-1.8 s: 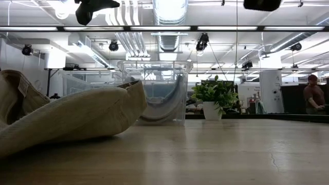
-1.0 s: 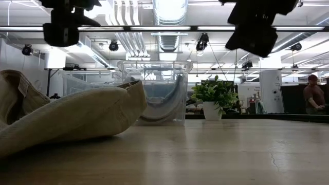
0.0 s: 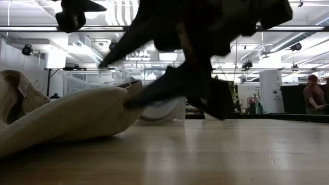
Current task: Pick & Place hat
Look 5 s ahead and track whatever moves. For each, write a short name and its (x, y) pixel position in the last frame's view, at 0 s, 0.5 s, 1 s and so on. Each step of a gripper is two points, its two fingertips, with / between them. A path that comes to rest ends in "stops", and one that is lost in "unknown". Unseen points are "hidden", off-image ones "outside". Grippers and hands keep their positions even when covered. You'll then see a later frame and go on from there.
beige baseball cap: (59, 113) (41, 115) (46, 103) (93, 38) (134, 10) (157, 28) (154, 60) (155, 84) (155, 88) stops
robot's left gripper: (103, 7)/outside (101, 3)/outside (101, 4)/outside outside outside outside outside outside outside outside outside
robot's right gripper: (98, 71)/(121, 104) (85, 79)/(103, 101) (109, 94)/(110, 95) (151, 19)/(151, 20) outside (179, 26)/(179, 26) (177, 54)/(178, 54) (175, 59)/(178, 62) (172, 33)/(179, 42) (172, 15)/(179, 27) (172, 14)/(179, 26)

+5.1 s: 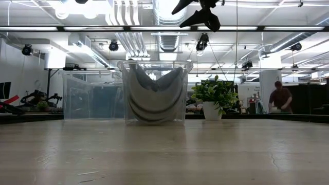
robot's right gripper: (172, 14)/(179, 26) (171, 10)/(178, 22) (171, 7)/(177, 20) (171, 6)/(177, 19) (169, 3)/(175, 17) stops

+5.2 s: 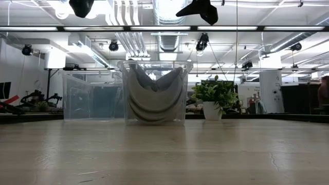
robot's right gripper: (170, 0)/(175, 15) outside/(175, 2) outside outside/(259, 11) outside/(295, 7) outside outside outside outside outside outside

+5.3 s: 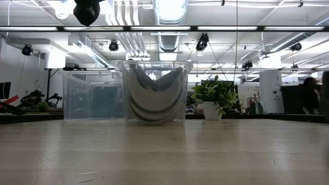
dark green baseball cap: (328, 103) (316, 108) (296, 77) (249, 31) (207, 7) (187, 0) (175, 0) (167, 1) (139, 3) (116, 7) (106, 20)
robot's left gripper: outside outside outside outside outside outside outside outside outside outside (84, 17)/(84, 17)
robot's right gripper: outside outside outside (280, 7)/(280, 7) outside outside outside outside outside outside outside

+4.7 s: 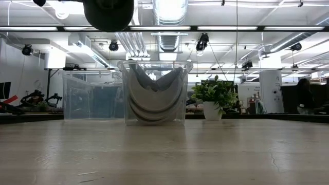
dark green baseball cap: (109, 9) (104, 29) (99, 50) (100, 70) (103, 83) (102, 104) stops
robot's left gripper: (85, 0)/(85, 0) (80, 32)/(80, 32) (77, 42)/(77, 42) (86, 56)/(86, 56) (90, 66)/(91, 66) (86, 65)/(93, 64) (82, 35)/(88, 31) (83, 20)/(86, 13) stops
robot's right gripper: outside outside outside outside outside outside outside outside outside/(14, 47) outside outside

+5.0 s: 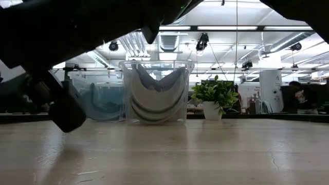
robot's left gripper: (84, 19)/(88, 11) (84, 19)/(87, 12) (83, 20)/(86, 11) (83, 33)/(83, 23) (72, 28)/(66, 15) (57, 53)/(46, 41) (26, 75)/(4, 66) (5, 84)/outside outside outside (76, 71)/(76, 71)
robot's right gripper: outside outside outside (61, 16)/(92, 49) (187, 10)/(184, 31) outside outside outside outside outside outside

